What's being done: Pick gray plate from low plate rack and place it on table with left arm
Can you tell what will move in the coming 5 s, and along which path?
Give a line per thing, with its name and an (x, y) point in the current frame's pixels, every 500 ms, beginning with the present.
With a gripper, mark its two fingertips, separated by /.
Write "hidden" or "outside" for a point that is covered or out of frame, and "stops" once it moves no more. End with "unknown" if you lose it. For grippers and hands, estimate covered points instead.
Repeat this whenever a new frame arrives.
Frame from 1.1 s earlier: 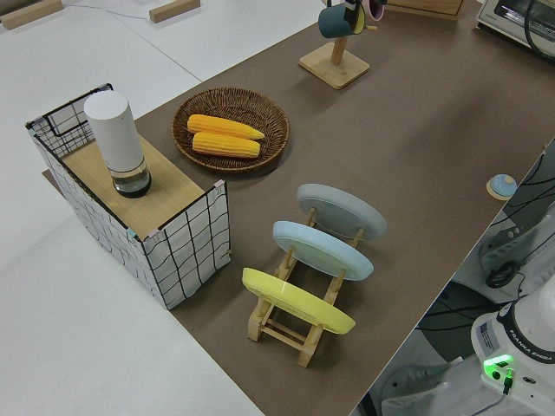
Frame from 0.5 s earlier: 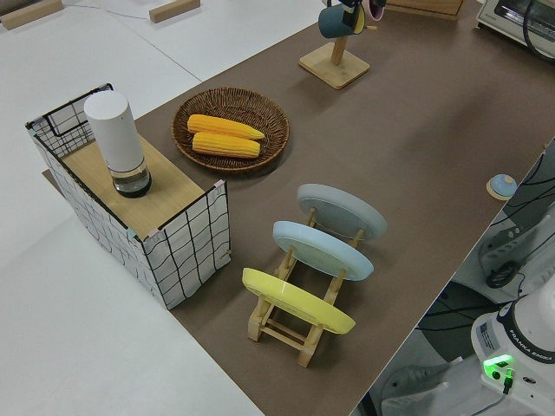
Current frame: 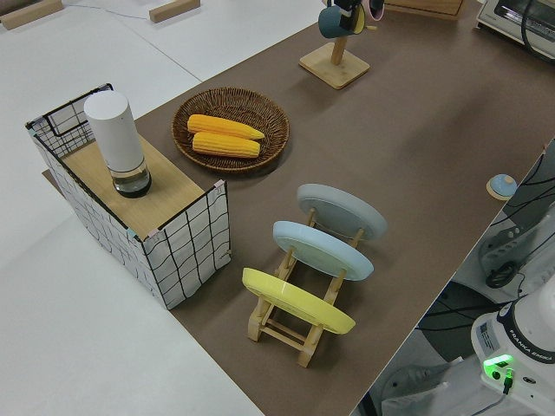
gray plate: (342, 213) (342, 213) (342, 213) (342, 213) (342, 213) (342, 213) (342, 213) (342, 212) (344, 207) (351, 188) (361, 168)
black robot gripper: (344, 28)/(370, 2) (324, 58)/(351, 31) (316, 95)/(343, 66) (312, 133)/(337, 103) (313, 168)/(337, 137) (316, 199)/(339, 169) (320, 203)/(336, 182) (324, 207)/(333, 195) (329, 204)/(332, 199) (335, 183)/(339, 178) (344, 163)/(347, 158)

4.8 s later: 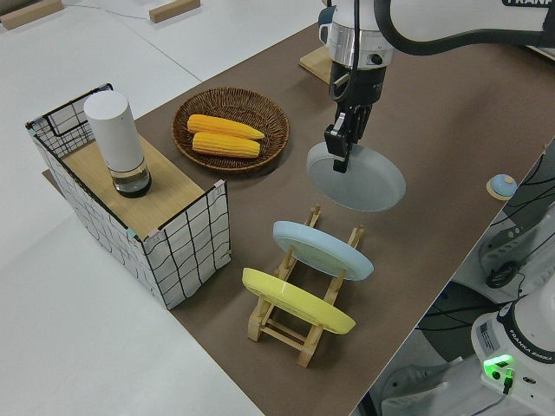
gray plate: (356, 177) (369, 154) (382, 132) (391, 117) (387, 134) (384, 148) (384, 157) (384, 163) (383, 169) stops
black robot gripper: (339, 171)/(343, 166) (351, 151)/(354, 146) (362, 131)/(366, 126) (370, 119)/(375, 114) (367, 136)/(372, 131) (365, 150)/(369, 145) (364, 158)/(369, 153) (350, 161)/(365, 149) (337, 164)/(361, 145) (334, 115)/(365, 94) (334, 73)/(369, 51)

